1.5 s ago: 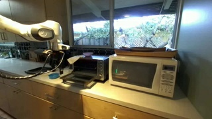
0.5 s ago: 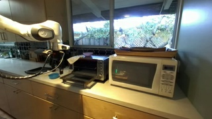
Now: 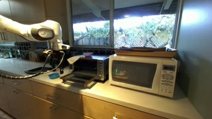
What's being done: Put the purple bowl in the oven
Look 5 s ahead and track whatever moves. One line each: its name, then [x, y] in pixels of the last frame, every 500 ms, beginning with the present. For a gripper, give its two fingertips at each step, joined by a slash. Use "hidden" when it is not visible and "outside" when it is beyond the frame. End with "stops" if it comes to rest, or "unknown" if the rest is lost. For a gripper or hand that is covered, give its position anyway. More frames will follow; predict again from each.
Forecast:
gripper: [62, 74]/[55, 72] [75, 57]/[68, 56] [82, 42]/[75, 42] [82, 42]/[76, 42] [90, 42]/[84, 41] [92, 42]/[86, 41] [93, 46]/[87, 45] [95, 51]/[90, 49] [94, 53]/[89, 51] [92, 52]/[88, 49] [94, 53]/[90, 50]

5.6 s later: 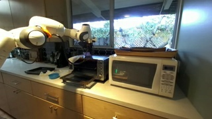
purple bowl: [88, 54] [88, 53] [85, 51] [85, 49] [83, 50] [81, 52] [78, 55] [82, 63] [86, 65] [88, 65] [89, 65]
gripper: [93, 55]/[91, 54] [92, 55]/[92, 54] [89, 51]/[89, 51] [86, 51]/[86, 51] [87, 53]/[87, 52] [86, 53]/[86, 53] [77, 56]/[77, 56] [80, 66]/[80, 66] [84, 68]/[84, 68] [85, 67]/[85, 67] [87, 67]/[87, 67]

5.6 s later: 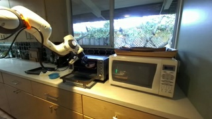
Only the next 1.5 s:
gripper: [89, 66]/[89, 66] [89, 65]/[89, 65] [88, 67]/[89, 64] [81, 64]/[82, 59]

